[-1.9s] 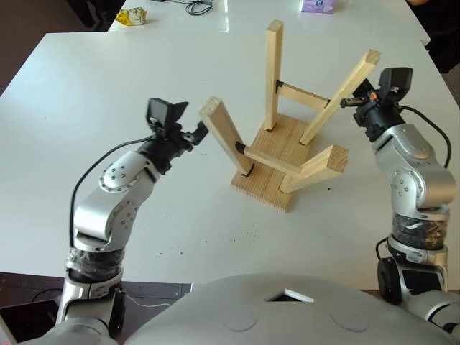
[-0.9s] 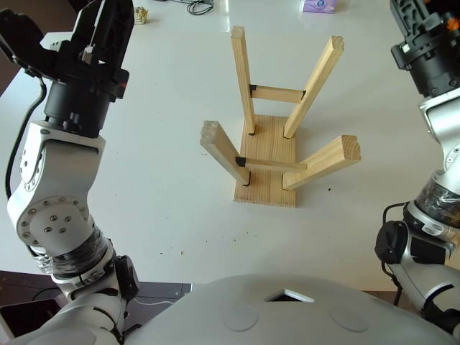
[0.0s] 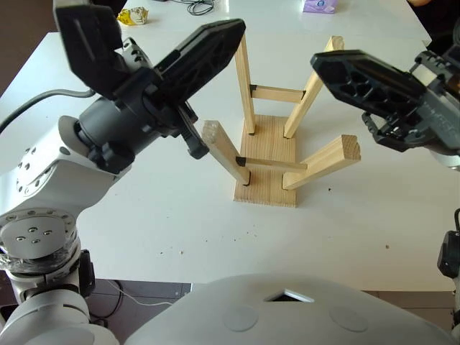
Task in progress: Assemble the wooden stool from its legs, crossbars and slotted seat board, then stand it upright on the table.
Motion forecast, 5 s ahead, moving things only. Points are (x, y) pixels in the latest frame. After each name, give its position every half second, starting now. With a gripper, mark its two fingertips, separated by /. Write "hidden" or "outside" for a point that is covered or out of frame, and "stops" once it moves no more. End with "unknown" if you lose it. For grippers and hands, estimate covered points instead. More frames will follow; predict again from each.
wooden stool: (272, 130) (272, 130) (272, 130) (273, 132) (276, 133) (284, 132) (289, 132) (288, 132) (282, 131) (241, 137) (234, 145)
left gripper: (240, 19)/(244, 24) (255, 7)/(261, 9) (267, 26)/(271, 28) (265, 47)/(268, 50) (249, 42)/(252, 45) (222, 44)/(226, 46) (134, 34)/(139, 35) (181, 172)/(182, 175) (253, 174)/(254, 178) (218, 162)/(219, 165) (207, 167)/(208, 170)
right gripper: (311, 62)/(315, 55) (350, 23)/(356, 21) (340, 50)/(345, 49) (305, 97)/(307, 92) (304, 93)/(306, 88) (315, 89)/(318, 85) (408, 9)/(413, 8) (384, 52)/(387, 48) (308, 99)/(309, 96) (294, 134)/(294, 131) (297, 157)/(297, 154)

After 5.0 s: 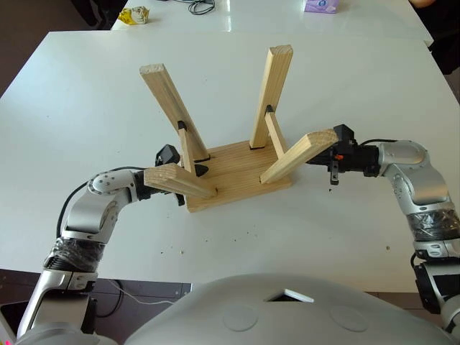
wooden stool: (234, 145) (234, 145) (250, 146) (260, 150) (261, 152) (261, 152) (260, 152) (258, 151) (263, 149) (274, 146) (275, 142)
left gripper: (207, 167)/(208, 170) (181, 165)/(183, 168) (195, 174)/(197, 177) (203, 180)/(205, 183) (188, 188)/(189, 190) (188, 195)/(189, 198) (195, 199)/(196, 202) (197, 201)/(197, 204) (197, 204)/(198, 207) (195, 200)/(195, 204) (193, 193)/(193, 197)
right gripper: (297, 157)/(297, 154) (271, 155)/(272, 153) (284, 167)/(284, 164) (292, 177)/(292, 174) (315, 191)/(316, 188) (319, 200)/(320, 197) (311, 202)/(312, 199) (309, 204)/(310, 200) (315, 206)/(315, 202) (329, 215)/(330, 210) (336, 211)/(336, 205)

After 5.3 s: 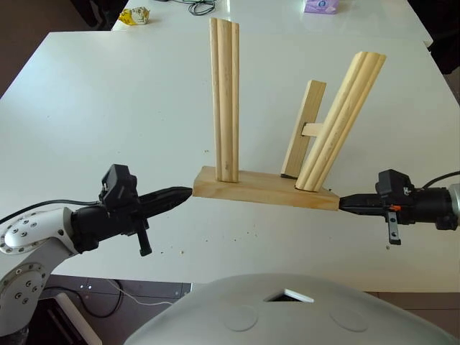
wooden stool: (273, 140) (264, 151) (263, 148) (264, 147) (264, 148) (261, 151) (261, 151) (262, 151) (263, 150) (264, 150) (268, 141)
left gripper: (192, 188)/(193, 192) (190, 188)/(190, 191) (185, 182)/(188, 189) (180, 168)/(187, 181) (177, 166)/(189, 185) (182, 182)/(193, 205) (185, 178)/(197, 207) (190, 178)/(202, 207) (197, 181)/(207, 206) (203, 185)/(212, 204) (201, 179)/(209, 195)
right gripper: (339, 206)/(339, 200) (336, 195)/(338, 189) (333, 198)/(332, 185) (331, 202)/(330, 178) (330, 204)/(330, 169) (325, 208)/(325, 171) (317, 219)/(320, 181) (312, 220)/(316, 187) (307, 216)/(312, 189) (303, 212)/(309, 192) (313, 203)/(320, 187)

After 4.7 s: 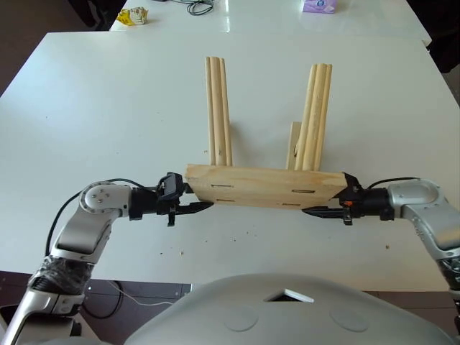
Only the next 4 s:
wooden stool: (264, 149) (270, 135) (247, 85) (250, 50) (247, 65) (189, 63) (178, 57) stops
left gripper: (206, 186)/(214, 203) (198, 174)/(206, 190) (178, 126)/(175, 117) (182, 72)/(175, 48) (183, 79)/(176, 58) (137, 80)/(126, 56) (153, 62)/(144, 26) (194, 24)/(238, 14) (162, 0)/(212, 0)
right gripper: (301, 210)/(308, 193) (322, 198)/(329, 182) (311, 125)/(315, 111) (324, 62)/(332, 41) (315, 75)/(321, 55) (336, 84)/(347, 57) (331, 56)/(348, 20) (317, 3)/(330, 0) (298, 0)/(341, 0)

